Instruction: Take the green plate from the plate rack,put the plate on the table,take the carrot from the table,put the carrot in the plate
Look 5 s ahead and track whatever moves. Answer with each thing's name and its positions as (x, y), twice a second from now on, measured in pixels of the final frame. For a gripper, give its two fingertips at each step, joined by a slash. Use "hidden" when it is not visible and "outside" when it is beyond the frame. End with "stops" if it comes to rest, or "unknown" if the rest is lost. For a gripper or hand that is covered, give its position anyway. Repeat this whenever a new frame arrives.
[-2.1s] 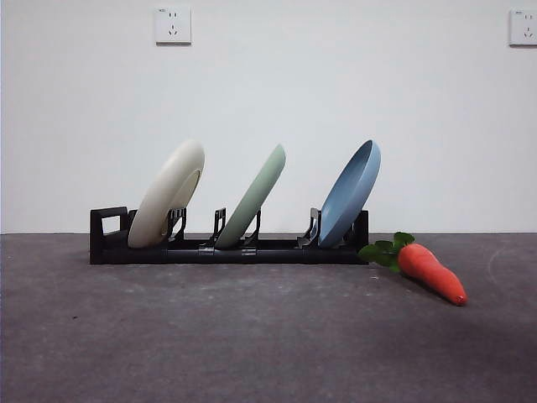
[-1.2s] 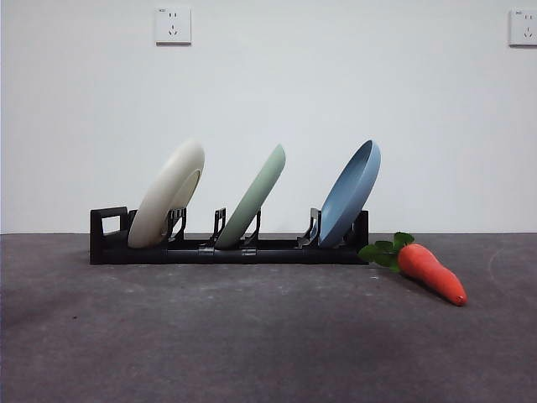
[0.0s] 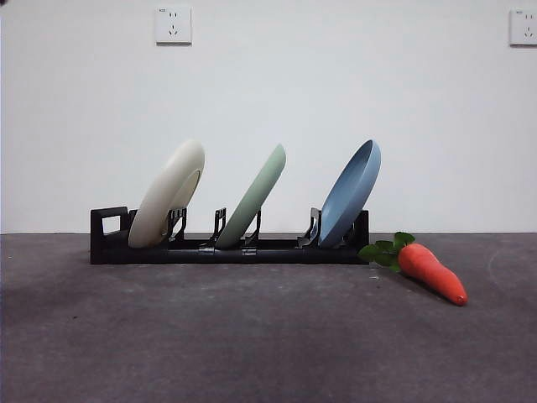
green plate: (250, 196) (250, 196) (250, 196) (250, 196) (251, 196) (256, 114) (229, 95) (234, 247) (250, 298) stops
left gripper: outside outside (250, 139)/(295, 131) (260, 171)/(291, 171) (271, 174)/(280, 176) (273, 81)/(281, 84) (261, 57)/(267, 63) (246, 238)/(252, 256) (240, 305)/(245, 339) (287, 124)/(321, 137) outside
right gripper: outside outside outside outside outside outside outside outside (508, 14)/(516, 20) (455, 90)/(521, 134) (392, 225)/(462, 237)

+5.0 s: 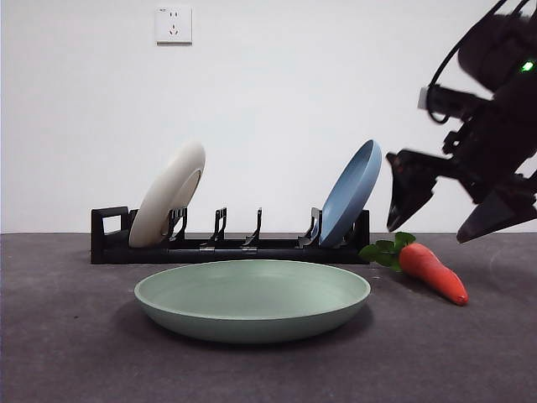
orange carrot with green leaves: (419, 268) (419, 268) (421, 267) (383, 240) (296, 230) (259, 280) (255, 281) stops
right gripper: (389, 231)/(459, 241) (398, 258)/(449, 264) (411, 270)/(443, 267) (372, 252)/(402, 244) (286, 243)/(319, 236) (246, 267)/(297, 267) (280, 167)/(361, 204) (386, 80)/(454, 129) (461, 51)/(476, 69) (469, 53)/(475, 61) (469, 53)/(475, 60)

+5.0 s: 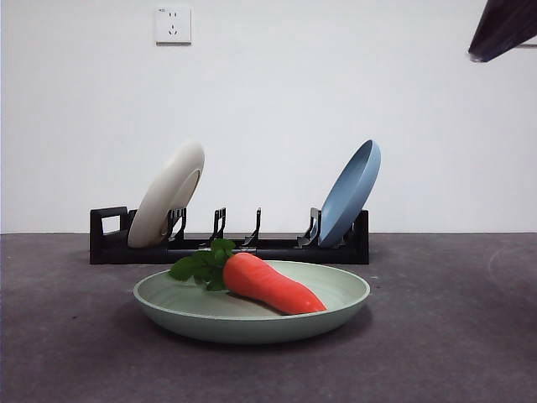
right gripper: (469, 53)/(475, 60) (469, 52)/(475, 60) (469, 52)/(475, 60) (469, 52)/(475, 60) (469, 52)/(475, 60) (469, 52)/(475, 60) (469, 52)/(475, 60) (472, 48)/(478, 55) (490, 22)/(498, 29) outside outside

